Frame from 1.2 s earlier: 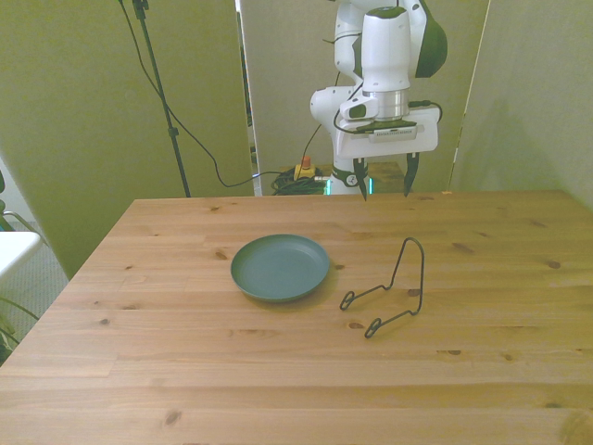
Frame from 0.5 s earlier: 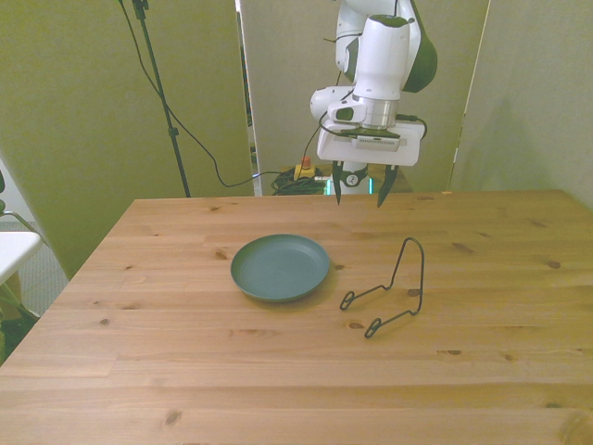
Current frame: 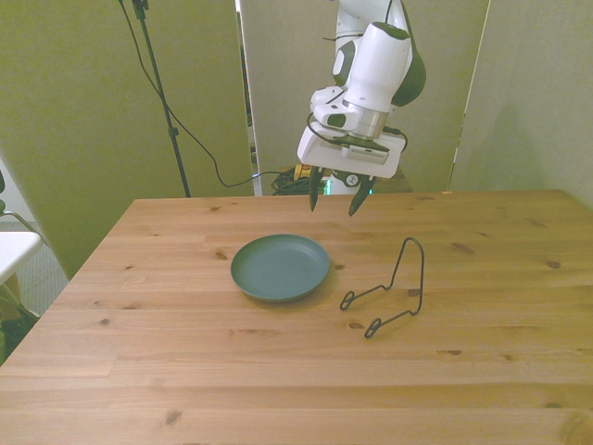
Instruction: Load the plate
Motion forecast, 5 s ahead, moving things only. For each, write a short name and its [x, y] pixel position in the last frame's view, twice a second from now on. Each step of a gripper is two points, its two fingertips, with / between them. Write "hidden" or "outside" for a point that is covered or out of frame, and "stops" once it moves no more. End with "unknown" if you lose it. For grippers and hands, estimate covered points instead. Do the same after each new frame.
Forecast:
teal plate: [280, 268] [280, 268] [280, 268] [280, 267] [281, 267] [281, 267] [281, 267] [275, 270] [266, 274] [260, 274] [269, 256]
robot gripper: [312, 211]/[350, 216] [284, 219]/[321, 223] [290, 226]/[325, 230] [295, 233]/[330, 237] [298, 239]/[333, 243] [294, 244]/[328, 248] [290, 249]/[324, 253] [294, 255]/[318, 257] [301, 263]/[311, 263] [303, 264]/[307, 262] [313, 240]/[317, 238]

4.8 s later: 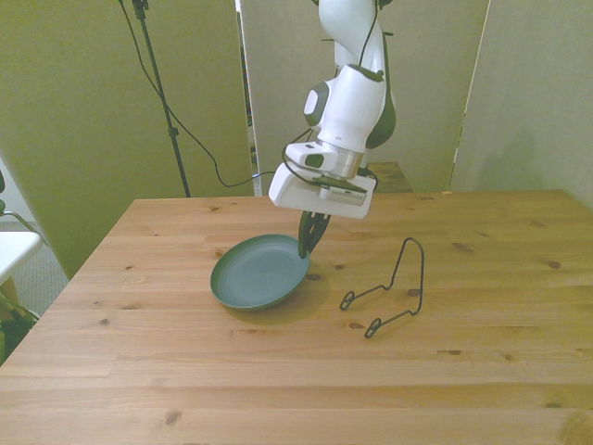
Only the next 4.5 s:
teal plate: [260, 272] [282, 233] [332, 207] [355, 211] [377, 218] [390, 233] [403, 249] [408, 260] [400, 264] [397, 266]
robot gripper: [303, 259]/[307, 257] [327, 212]/[332, 210] [371, 174]/[375, 171] [390, 171]/[393, 168] [404, 172]/[408, 170] [414, 186]/[417, 183] [423, 200]/[426, 196] [427, 211]/[429, 206] [422, 218]/[426, 212] [419, 210]/[433, 194]

